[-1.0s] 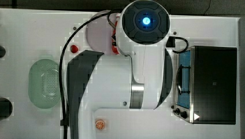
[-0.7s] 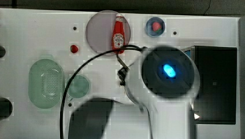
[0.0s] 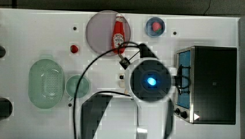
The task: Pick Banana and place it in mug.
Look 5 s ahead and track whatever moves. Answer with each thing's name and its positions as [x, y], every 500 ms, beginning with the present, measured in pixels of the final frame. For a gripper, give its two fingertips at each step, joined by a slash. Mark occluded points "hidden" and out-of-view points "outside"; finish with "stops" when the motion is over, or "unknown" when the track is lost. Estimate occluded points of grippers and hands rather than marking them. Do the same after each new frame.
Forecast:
peeled yellow banana: [129, 85] hidden hidden hidden [129, 85] hidden hidden hidden hidden [66, 96] [70, 91]
gripper: [144, 86]/[128, 68] [138, 95]/[126, 82] [134, 90]/[122, 78] [134, 91]/[123, 80] [133, 85]/[127, 79] [132, 85]/[127, 79] [136, 86]/[129, 79] [138, 81]/[129, 72] [101, 91]/[92, 82] [63, 102]/[56, 94] [63, 97]/[57, 90]

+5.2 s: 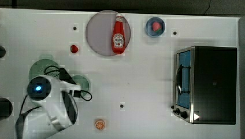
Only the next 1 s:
gripper: [71, 96]/[65, 89] [78, 94]/[69, 80] [82, 97]/[73, 81]

